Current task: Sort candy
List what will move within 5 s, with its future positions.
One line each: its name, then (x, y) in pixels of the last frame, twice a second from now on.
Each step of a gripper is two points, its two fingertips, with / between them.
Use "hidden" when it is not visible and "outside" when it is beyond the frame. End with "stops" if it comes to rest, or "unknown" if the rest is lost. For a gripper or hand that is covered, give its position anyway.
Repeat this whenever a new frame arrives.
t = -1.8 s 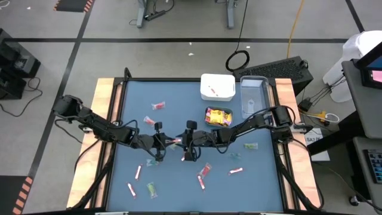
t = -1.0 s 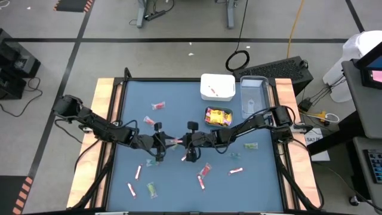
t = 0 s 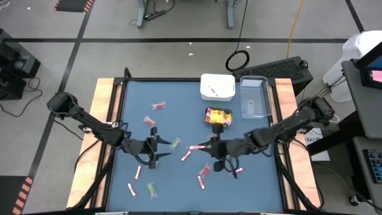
pink and white candy roll: (196, 147) (197, 150) (198, 152) (199, 155) (199, 155) (199, 152) (201, 138) (206, 112) (211, 89) (214, 78) hidden
robot's right gripper: (199, 147)/(199, 145) (200, 144)/(200, 142) (199, 150)/(199, 148) (200, 154)/(200, 153) (200, 154)/(200, 152) (200, 153)/(200, 151) (198, 142)/(199, 140) (206, 116)/(207, 114) (209, 90)/(211, 89) (216, 76)/(217, 75) (223, 84)/(223, 83)

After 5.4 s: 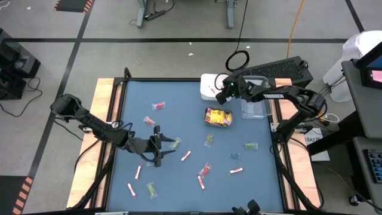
pink and white candy roll: (186, 156) (186, 156) (186, 156) (186, 156) (186, 156) (187, 158) (186, 154) (185, 156) (184, 158) (185, 158) (194, 159)
robot's left gripper: (175, 142)/(176, 151) (175, 142)/(176, 151) (178, 148)/(179, 157) (187, 154)/(188, 162) (184, 155)/(187, 163) (184, 157)/(185, 159) (186, 153)/(186, 156) (187, 157)/(187, 159) (186, 157)/(186, 159) (186, 157)/(186, 159) (184, 157)/(184, 164)
robot's right gripper: (221, 88)/(223, 87) (220, 89)/(223, 86) (221, 103)/(225, 98) (219, 134)/(222, 128) (214, 148)/(217, 142) (206, 154)/(208, 147) (203, 164)/(204, 155) (187, 163)/(189, 151) (186, 160)/(187, 153) (187, 158)/(187, 156) (190, 161)/(190, 159)

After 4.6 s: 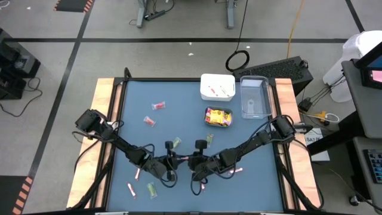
pink and white candy roll: (185, 158) (196, 159) (203, 159) (204, 155) (205, 152) (204, 153) (204, 154) (203, 154) (200, 155) (199, 147) (199, 126)
robot's left gripper: (186, 156)/(186, 159) (182, 160)/(183, 169) (168, 159)/(168, 169) (163, 155)/(164, 164) (163, 156)/(165, 165) (163, 156)/(165, 165) (163, 156)/(165, 165) (163, 156)/(165, 165) (162, 159)/(163, 168) (146, 162)/(148, 171) (145, 163)/(147, 171)
robot's right gripper: (187, 158)/(187, 157) (194, 162)/(194, 160) (205, 154)/(206, 152) (206, 146)/(207, 144) (205, 151)/(205, 150) (206, 151)/(205, 150) (205, 152)/(205, 150) (204, 152)/(205, 150) (199, 153)/(200, 150) (197, 156)/(198, 154) (198, 132)/(199, 131)

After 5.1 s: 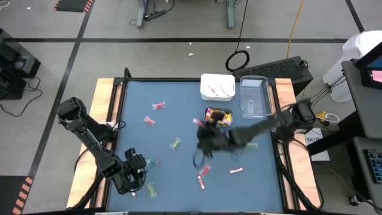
pink and white candy roll: (199, 122) hidden hidden hidden hidden hidden hidden (219, 91) stops
robot's left gripper: (145, 163)/(147, 172) (146, 163)/(148, 172) (147, 163)/(149, 171) (147, 163)/(149, 171) (145, 165)/(147, 173) (141, 168)/(143, 176) (138, 168)/(142, 175) (138, 166)/(142, 173) (139, 169)/(142, 176) (142, 172)/(142, 173) (143, 172)/(143, 173)
robot's right gripper: (199, 122)/(200, 121) (210, 89)/(211, 87) (214, 87)/(215, 85) (215, 90)/(216, 88) (214, 91)/(217, 86) (206, 108)/(209, 102) (204, 138)/(206, 131) (202, 145)/(204, 138) (201, 144)/(203, 137) (200, 145)/(202, 138) (193, 155)/(195, 147)

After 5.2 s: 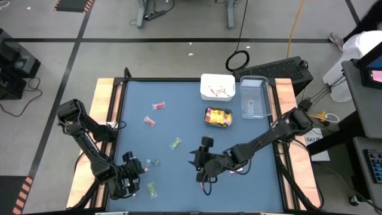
pink and white candy roll: (144, 171) (146, 175) (147, 177) (148, 178) (149, 180) (157, 170) (167, 165) (173, 161) (174, 159) (174, 160) (177, 161)
robot's left gripper: (144, 171)/(144, 172) (147, 175)/(147, 176) (149, 174)/(150, 177) (147, 176)/(148, 182) (148, 176)/(148, 178) (154, 166)/(155, 168) (169, 166)/(169, 168) (175, 160)/(175, 162) (176, 158)/(176, 161) (176, 159)/(176, 161) (176, 158)/(176, 165)
robot's right gripper: (189, 160)/(190, 153) (182, 172)/(182, 165) (181, 173)/(181, 165) (181, 173)/(181, 165) (181, 173)/(181, 165) (178, 173)/(178, 165) (178, 168)/(177, 157) (178, 164)/(177, 155) (179, 162)/(178, 157) stops

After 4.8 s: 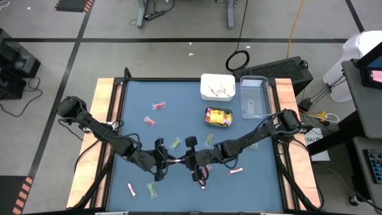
pink and white candy roll: (174, 161) (182, 161) (198, 162) (199, 145) (199, 146) (198, 148) (197, 149) (197, 147) (197, 136) (198, 129) (196, 128)
robot's left gripper: (176, 159)/(176, 163) (174, 155)/(175, 166) (171, 159)/(171, 171) (170, 156)/(171, 168) stops
robot's right gripper: (178, 161)/(178, 159) (186, 161)/(186, 159) (203, 162)/(203, 160) (202, 146)/(202, 144) (202, 138)/(202, 136) (202, 146)/(202, 144) (200, 148)/(200, 146) (200, 148)/(200, 146) (200, 137)/(200, 135) (201, 129)/(201, 128) (199, 131)/(200, 129)

